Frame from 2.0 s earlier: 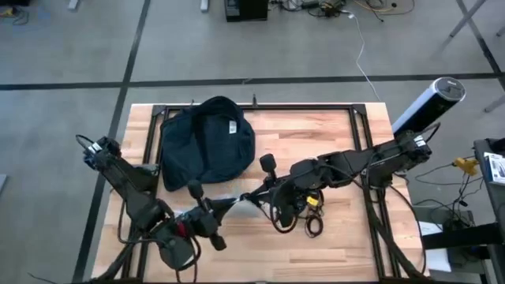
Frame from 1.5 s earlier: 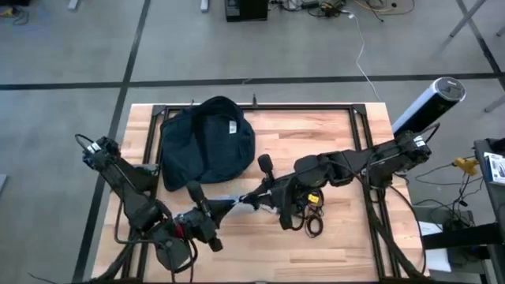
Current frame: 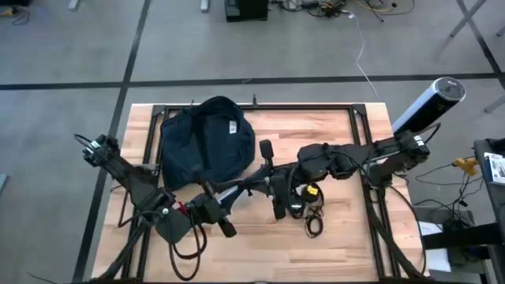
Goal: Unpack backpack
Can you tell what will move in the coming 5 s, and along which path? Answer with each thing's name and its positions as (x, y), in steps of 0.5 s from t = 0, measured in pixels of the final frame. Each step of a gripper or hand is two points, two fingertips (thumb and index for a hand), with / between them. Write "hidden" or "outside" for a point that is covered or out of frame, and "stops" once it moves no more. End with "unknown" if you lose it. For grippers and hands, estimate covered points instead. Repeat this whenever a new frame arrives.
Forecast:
translucent mesh zipper pouch: (240, 193) (245, 203) (240, 195) (240, 201) (236, 201) (230, 197) (227, 196) (229, 188) (229, 190) (228, 188) (227, 186)
left gripper: (241, 184)/(242, 187) (240, 183)/(242, 187) (238, 185)/(239, 188) (235, 189)/(236, 190) (229, 186)/(230, 188) (221, 181)/(222, 182) (215, 177)/(217, 178) (212, 172)/(214, 174) stops
right gripper: (238, 185)/(238, 187) (238, 185)/(238, 187) (238, 185)/(239, 188) (239, 188)/(240, 190) (243, 189)/(244, 192) (252, 193)/(253, 195) (260, 195)/(260, 197) (275, 193)/(275, 196) (279, 189)/(280, 191) stops

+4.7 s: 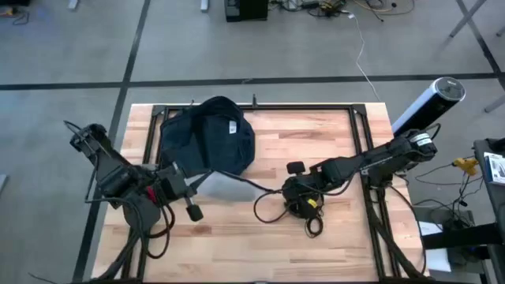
navy blue backpack: (207, 143) (207, 143) (207, 143) (207, 143) (207, 143) (207, 143) (207, 143) (217, 148) (231, 153) (236, 150) (239, 150)
translucent mesh zipper pouch: (228, 187) (227, 185) (226, 185) (225, 186) (225, 187) (222, 174) (216, 147) (224, 148) (233, 145) (237, 138) (240, 136)
left gripper: (211, 170)/(213, 172) (211, 170)/(213, 172) (212, 172)/(214, 173) (213, 174)/(215, 176) (215, 174)/(217, 175) (211, 151)/(213, 153) (197, 121)/(199, 122) (201, 128)/(203, 132) (203, 136)/(207, 148) (201, 148)/(207, 166) (206, 158)/(209, 173)
right gripper: (277, 190)/(278, 192) (276, 185)/(278, 192) (269, 180)/(271, 189) (252, 175)/(253, 185) (238, 172)/(239, 181) (233, 165)/(234, 167) (226, 135)/(227, 137) (232, 132)/(232, 134) (236, 131)/(237, 133) (242, 126)/(243, 129) (245, 126)/(245, 128)

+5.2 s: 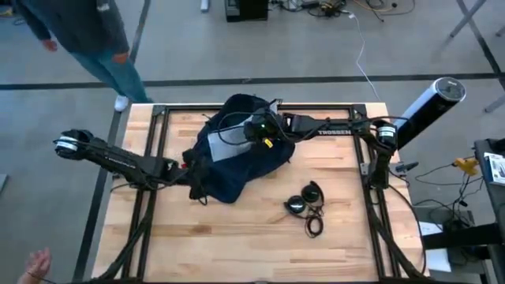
navy blue backpack: (240, 150) (240, 150) (239, 150) (240, 157) (242, 163) (243, 163) (249, 161) stops
translucent mesh zipper pouch: (241, 136) (240, 136) (238, 142) (245, 151) (250, 158) (252, 158) (258, 155) (264, 152) stops
left gripper: (209, 162)/(211, 174) (211, 164)/(213, 172) (210, 166)/(211, 169) (210, 166)/(211, 169) (210, 168)/(211, 170) (212, 169)/(213, 171) (217, 168)/(218, 170) (218, 164)/(218, 166) (214, 162)/(215, 164) (217, 162)/(218, 165) (218, 163)/(219, 166)
right gripper: (245, 126)/(246, 129) (245, 126)/(246, 128) (242, 127)/(243, 130) (242, 138)/(243, 140) (243, 144)/(244, 147) (242, 145)/(243, 148) (232, 151)/(233, 156) (247, 153)/(249, 164) (279, 176)/(284, 188) (290, 193)/(297, 206) (292, 197)/(295, 202)
human hand: (49, 259)/(47, 248) (42, 261)/(40, 241) outside outside outside (62, 190)/(67, 199) (74, 95)/(80, 105) (92, 24)/(102, 34) outside outside outside

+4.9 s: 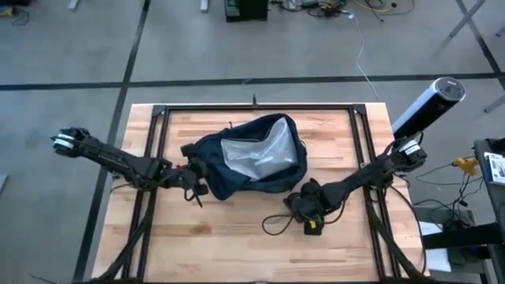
navy blue backpack: (250, 158) (252, 159) (254, 163) (254, 163) (256, 163) (258, 165) (260, 166) (261, 171) (259, 176) stops
translucent mesh zipper pouch: (261, 153) (260, 154) (258, 156) (258, 156) (261, 154) (263, 154) (264, 157) (270, 165) (268, 170) (266, 167) (267, 166)
black wired headphones: (305, 202) (291, 192) (263, 129) (259, 136) (249, 157) (246, 167) (249, 168) (252, 176) (250, 178) (246, 176) (246, 176)
left gripper: (218, 163)/(219, 165) (220, 166)/(221, 169) (226, 173)/(226, 175) (226, 173)/(226, 175) (228, 173)/(229, 176) (229, 177)/(230, 179) (230, 181)/(231, 184) (230, 177)/(230, 180) (223, 185)/(224, 187) (220, 179)/(221, 182) (222, 178)/(223, 181)
right gripper: (295, 198)/(298, 204) (280, 191)/(283, 196) (256, 136)/(258, 140) (249, 143)/(251, 148) (240, 159)/(242, 163) (238, 161)/(241, 169) (242, 155)/(246, 168) (243, 168)/(249, 180) (266, 157)/(271, 169) (275, 176)/(279, 188) (271, 183)/(274, 195)

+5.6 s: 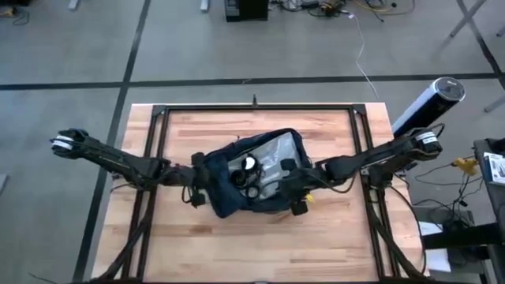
navy blue backpack: (256, 174) (260, 172) (264, 171) (266, 170) (268, 169) (271, 169) (271, 169) (265, 169) (253, 172) (249, 173) (249, 173)
translucent mesh zipper pouch: (267, 165) (271, 163) (274, 161) (276, 160) (278, 160) (281, 159) (281, 162) (278, 166) (266, 170) (260, 171) (260, 171)
black wired headphones: (246, 175) (250, 174) (253, 172) (255, 171) (256, 169) (259, 168) hidden hidden hidden hidden hidden
left gripper: (226, 178)/(226, 181) (231, 171)/(232, 174) (237, 165)/(238, 168) (234, 164)/(235, 170) (229, 166)/(230, 175) (236, 164)/(237, 177) (247, 162)/(248, 169) (247, 163)/(248, 166) (233, 167)/(234, 170) (225, 170)/(226, 173) (223, 171)/(224, 174)
right gripper: (261, 187)/(266, 200) (255, 191)/(259, 200) (250, 195)/(253, 200) (255, 192)/(258, 196) (263, 187)/(266, 191) (263, 190)/(265, 193) (256, 164)/(258, 168) (256, 147)/(258, 151) (259, 147)/(262, 155) (258, 144)/(261, 154) (257, 140)/(261, 149)

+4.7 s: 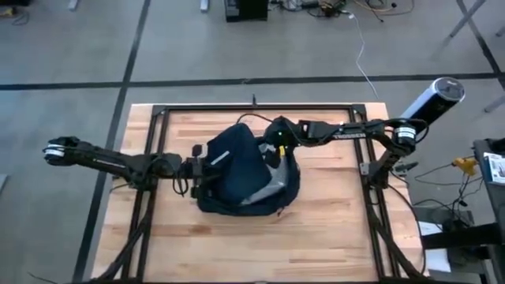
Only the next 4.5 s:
left gripper: (223, 171)/(224, 174) (223, 171)/(224, 174) (222, 171)/(223, 174) (217, 173)/(218, 176) (216, 173)/(217, 176) (213, 172)/(214, 175) (212, 169)/(212, 174) (212, 169)/(211, 179) (213, 183)/(208, 200) (218, 192)/(214, 207)
right gripper: (257, 141)/(261, 151) (256, 139)/(260, 148) (253, 140)/(257, 146) (245, 149)/(257, 154) (251, 145)/(255, 151) (257, 155)/(258, 158) (276, 160)/(277, 163) (285, 163)/(286, 166) (276, 165)/(277, 170) (269, 171)/(271, 180)

